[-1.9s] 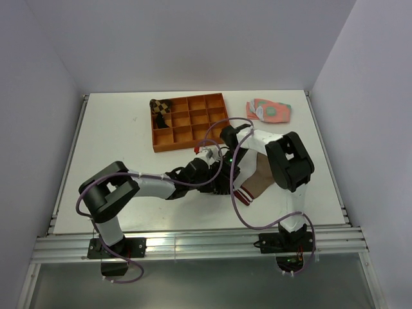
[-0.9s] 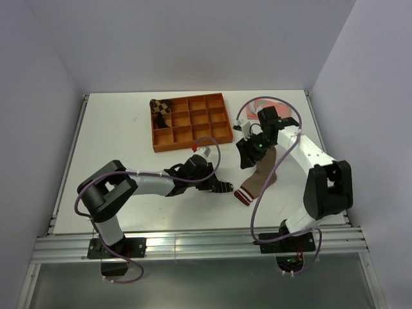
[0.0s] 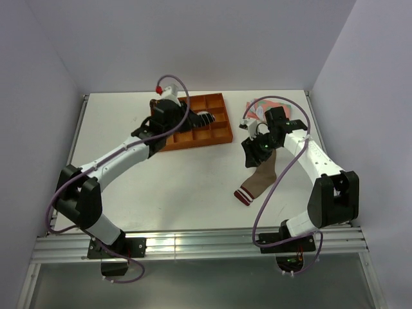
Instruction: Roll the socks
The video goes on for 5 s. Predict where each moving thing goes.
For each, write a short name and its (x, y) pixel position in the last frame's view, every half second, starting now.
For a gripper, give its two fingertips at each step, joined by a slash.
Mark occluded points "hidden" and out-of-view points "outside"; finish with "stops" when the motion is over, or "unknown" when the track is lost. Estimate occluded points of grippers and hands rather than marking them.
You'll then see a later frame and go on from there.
black sock with white stripes: (204, 118) (183, 112) (180, 104) (180, 104) (180, 105) (180, 106) (173, 107) stops
robot's left gripper: (196, 119)/(200, 118) (174, 113)/(178, 111) (174, 106)/(177, 104) (176, 104)/(178, 102) (175, 108)/(178, 105) (174, 109)/(177, 107) (168, 112)/(171, 110) (167, 112)/(173, 109) (166, 112)/(176, 108) (164, 112)/(175, 108) (161, 110)/(172, 106)

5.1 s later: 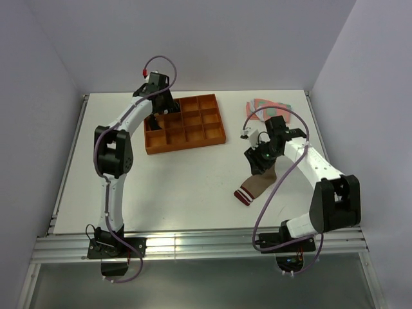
brown sock with striped cuff: (259, 177) (259, 177) (259, 177) (259, 177) (249, 180) (227, 185) (232, 179) stops
robot's left gripper: (160, 110)/(171, 106) (153, 104)/(164, 98) (156, 112)/(167, 107) (158, 116)/(169, 111) (154, 114)/(166, 109) (146, 119)/(157, 113) (160, 132)/(169, 128) (191, 158)/(198, 158) (210, 178)/(215, 180) (214, 197)/(219, 200) (216, 194)/(222, 198)
robot's right gripper: (253, 173)/(259, 167) (252, 196)/(258, 186) (243, 200)/(247, 191) (241, 202)/(245, 193) (228, 203)/(230, 196) (214, 216)/(214, 209) (219, 205)/(219, 200) (225, 199)/(226, 197) (227, 198)/(228, 196) stops

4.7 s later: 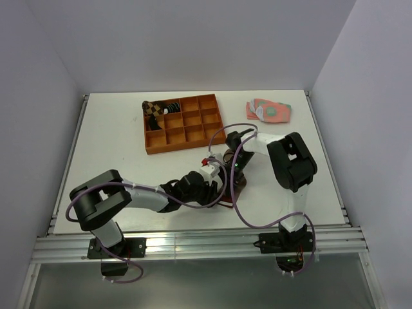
brown sock with striped cuff: (231, 178) (232, 177) (234, 173) (221, 173) (221, 177) stops
robot's left gripper: (215, 195)/(220, 199) (217, 193)/(223, 197) (226, 192)/(226, 192) (215, 190)/(215, 190) (217, 197)/(217, 197) (212, 198)/(212, 198) (211, 199)/(211, 199) (211, 200)/(211, 200) (212, 201)/(212, 201) (212, 202)/(213, 202) (211, 195)/(216, 192)
robot's right gripper: (227, 197)/(229, 195) (229, 195)/(231, 194) (232, 191)/(233, 190) (235, 174)/(238, 170) (234, 182)/(236, 177) (229, 194)/(230, 185) (222, 205)/(221, 194) (216, 209)/(215, 198) (217, 211)/(216, 200) (218, 205)/(217, 203) (223, 200)/(223, 199)

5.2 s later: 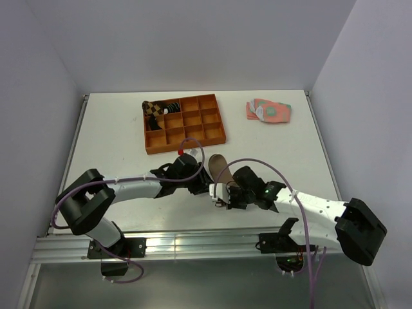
brown sock with striped cuff: (221, 180) (224, 178) (227, 178) (229, 178) (229, 178) (231, 178) (231, 178) (230, 179) (229, 179) (227, 180) (225, 181)
robot's left gripper: (211, 189)/(216, 186) (212, 185)/(217, 183) (220, 182)/(225, 182) (223, 187)/(230, 191) (226, 193)/(231, 195) (234, 191)/(234, 191) (228, 193)/(228, 193) (226, 194)/(226, 194) (226, 195)/(226, 195) (225, 195)/(226, 195) (217, 194)/(220, 193)
robot's right gripper: (227, 203)/(227, 202) (232, 198)/(232, 197) (235, 197)/(235, 196) (236, 196)/(236, 196) (236, 196)/(237, 196) (239, 195)/(242, 190) (242, 184)/(247, 174) (239, 197)/(240, 184) (235, 205)/(234, 191) (233, 196)/(233, 194) (236, 200)/(236, 197)

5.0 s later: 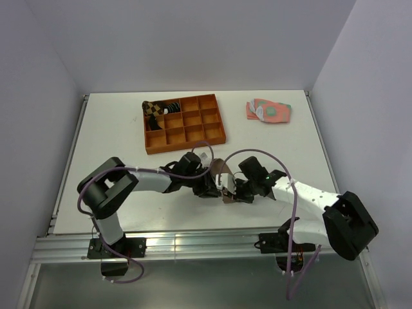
brown sock with striped cuff: (225, 181) (227, 180) (229, 180) (230, 180) (230, 181) (230, 182) (229, 183) (227, 186) (226, 188) (226, 189) (227, 192)
robot's left gripper: (217, 195)/(220, 194) (218, 185)/(223, 185) (223, 184)/(230, 188) (227, 189)/(233, 193) (233, 190)/(233, 190) (231, 191)/(231, 191) (227, 195)/(227, 195) (226, 200)/(226, 200) (226, 201)/(226, 201) (220, 197)/(223, 196) (202, 192)/(205, 192)
robot's right gripper: (235, 200)/(236, 197) (236, 197)/(236, 195) (236, 197)/(236, 196) (236, 197)/(236, 196) (237, 197)/(239, 192) (242, 187)/(248, 178) (244, 189)/(250, 177) (236, 204)/(237, 189) (234, 211)/(233, 199) (230, 204)/(230, 201) (233, 209)/(233, 206)

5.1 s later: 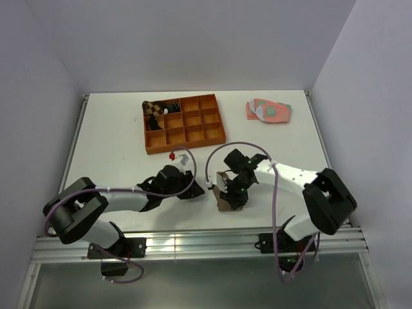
brown sock with striped cuff: (227, 192) (224, 191) (225, 192) (226, 192) (226, 193) (222, 198) (220, 200) stops
robot's left gripper: (200, 192)/(204, 191) (210, 190)/(217, 194) (219, 193)/(226, 198) (221, 196)/(227, 200) (226, 200)/(226, 200) (222, 206)/(222, 206) (218, 208)/(218, 208) (219, 209)/(219, 209) (218, 210)/(218, 210) (213, 203)/(216, 202) (206, 196)/(209, 195)
robot's right gripper: (232, 208)/(232, 205) (230, 203)/(230, 201) (230, 203)/(231, 202) (230, 203)/(231, 202) (232, 204)/(233, 199) (235, 192)/(237, 183) (236, 206)/(235, 192) (229, 216)/(226, 200) (226, 218)/(224, 208) (225, 212)/(225, 208) (232, 214)/(232, 210)

